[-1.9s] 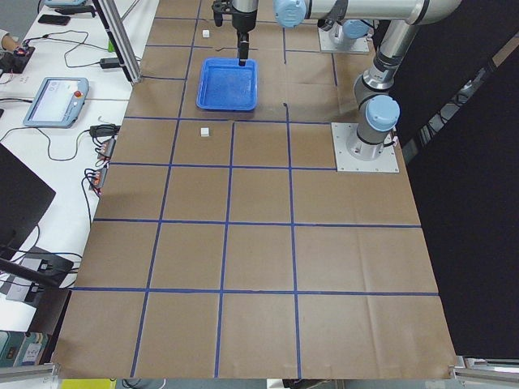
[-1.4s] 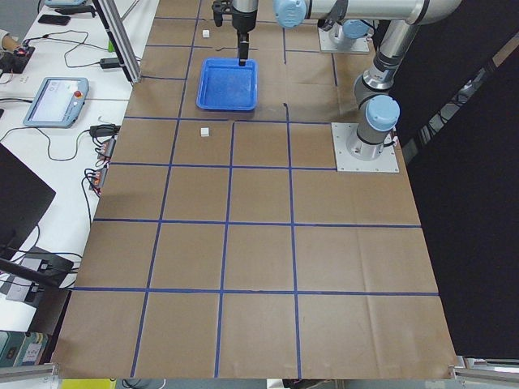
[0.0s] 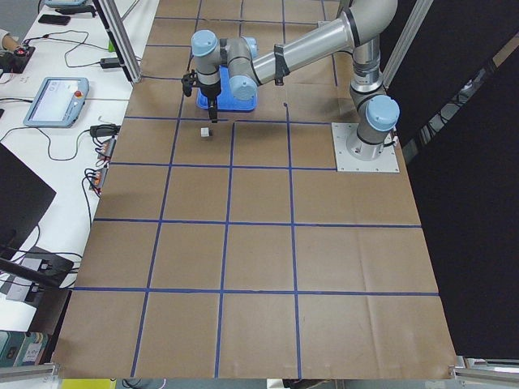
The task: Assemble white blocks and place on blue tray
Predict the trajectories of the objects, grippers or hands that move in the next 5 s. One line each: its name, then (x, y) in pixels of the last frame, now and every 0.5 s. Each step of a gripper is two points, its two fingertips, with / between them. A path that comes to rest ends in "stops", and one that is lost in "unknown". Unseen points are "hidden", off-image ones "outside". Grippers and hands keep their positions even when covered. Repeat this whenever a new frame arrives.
small white block: (204, 132) (204, 132) (204, 132) (204, 132) (202, 131) (205, 122) (216, 103) (227, 84) (228, 85) stops
right gripper: (214, 122)/(215, 110) (211, 129)/(212, 117) (208, 135)/(209, 123) (206, 139)/(206, 128) (203, 135)/(204, 128) (207, 124)/(206, 120) (219, 104)/(214, 102) (232, 84)/(222, 84) (235, 85)/(222, 85) (238, 87)/(221, 86) (244, 78)/(223, 78)
left gripper: outside outside outside outside outside (198, 14)/(217, 15) (199, 22)/(217, 23) (199, 30)/(217, 31) (201, 31)/(215, 31) (202, 31)/(213, 31) (204, 27)/(212, 27)

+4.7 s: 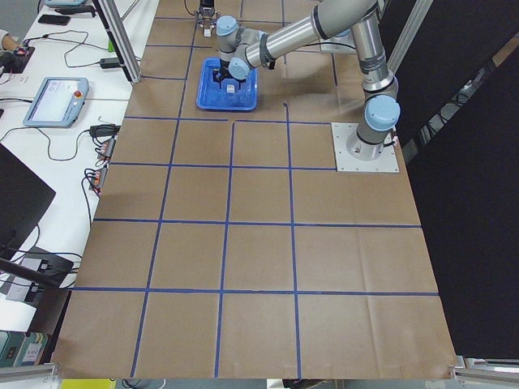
small white block: (207, 32) (209, 23) (213, 26) (218, 41) (223, 60) (228, 77) (229, 78) (229, 80) stops
right gripper: (240, 88)/(221, 87) (248, 69)/(225, 69) (262, 52)/(237, 55) (267, 45)/(247, 47) (261, 47)/(251, 43) (255, 49)/(255, 40) (254, 50)/(255, 41) stops
left gripper: (203, 32)/(212, 32) (204, 22)/(213, 22) (209, 24)/(217, 24) (214, 39)/(223, 39) (219, 58)/(228, 59) (224, 75)/(233, 76) (225, 77)/(233, 78) (225, 78)/(234, 79) stops

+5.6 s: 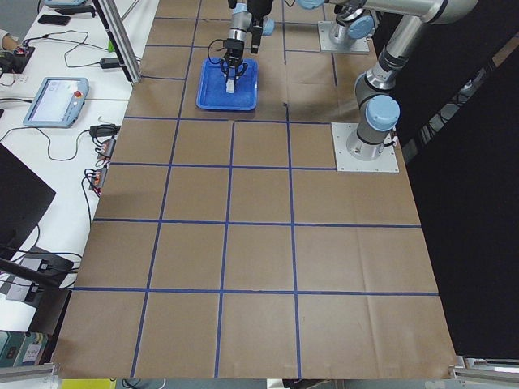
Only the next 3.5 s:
left gripper: (226, 81)/(235, 82) (225, 81)/(235, 82) (223, 80)/(237, 82) (220, 77)/(237, 80) (211, 64)/(230, 69) (211, 39)/(229, 45) outside outside

